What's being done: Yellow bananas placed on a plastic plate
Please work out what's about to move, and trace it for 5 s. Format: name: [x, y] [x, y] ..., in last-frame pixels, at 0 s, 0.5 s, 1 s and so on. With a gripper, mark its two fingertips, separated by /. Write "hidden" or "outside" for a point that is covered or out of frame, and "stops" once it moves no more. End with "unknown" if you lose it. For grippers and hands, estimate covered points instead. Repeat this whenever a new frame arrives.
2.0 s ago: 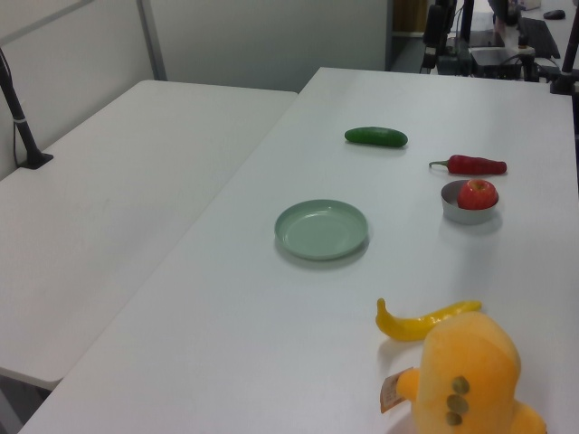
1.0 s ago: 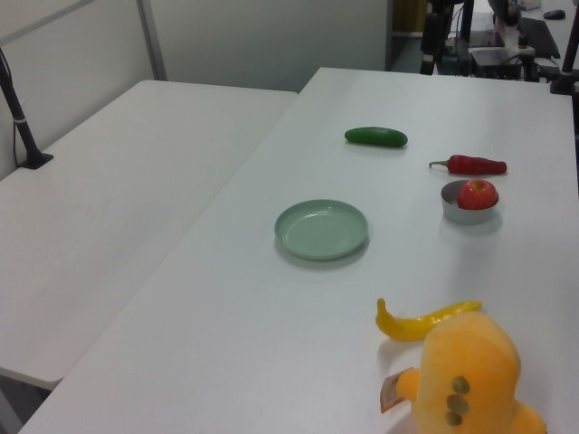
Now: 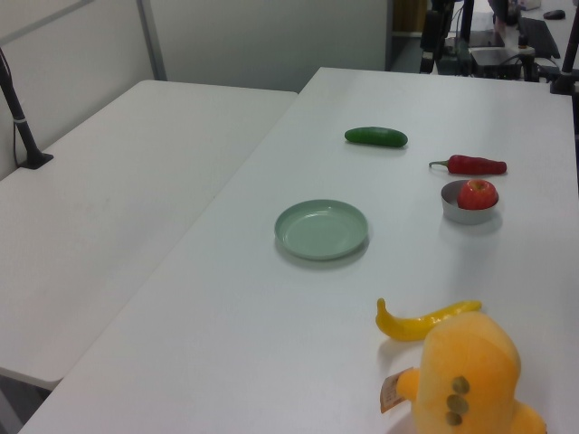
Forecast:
gripper: [435, 59]/[426, 72] [435, 59]/[426, 72] [435, 58]/[425, 71] [435, 58]/[425, 71] [436, 58]/[426, 71] [436, 58]/[426, 71] [436, 58]/[426, 71] [436, 58]/[426, 71] [435, 60]/[426, 73] [435, 60]/[433, 74] [421, 81]/[422, 97]

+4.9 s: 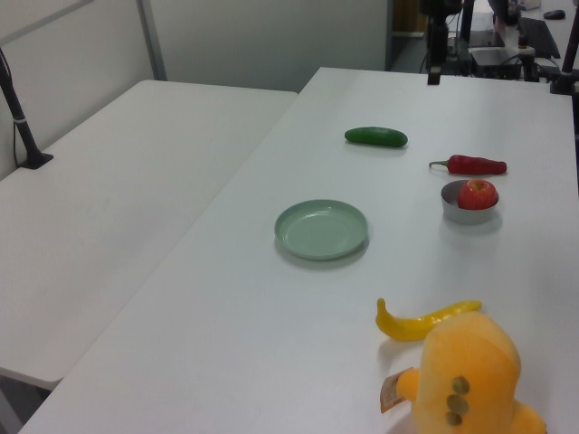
yellow banana: [425, 324] [425, 324] [425, 324] [425, 324] [425, 324] [424, 323] [420, 319] [397, 282] [344, 209] [318, 202] [316, 210]
gripper: [430, 71]/[431, 86] [417, 107]/[423, 124] [433, 169]/[459, 188] [431, 250]/[459, 278] [427, 285]/[452, 317] [413, 308]/[432, 342] [417, 325]/[424, 337] [395, 289]/[400, 301] [341, 207]/[341, 217] [311, 209]/[310, 217] [312, 214]/[312, 223]

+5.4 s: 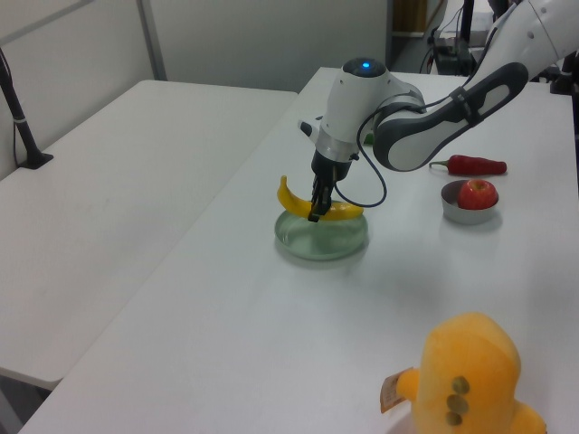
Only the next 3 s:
gripper: [314, 211]/[313, 221] [314, 212]/[314, 224] [315, 197]/[314, 224] [319, 151]/[316, 178] [366, 85]/[356, 105] [430, 45]/[419, 60] [472, 34]/[460, 47]

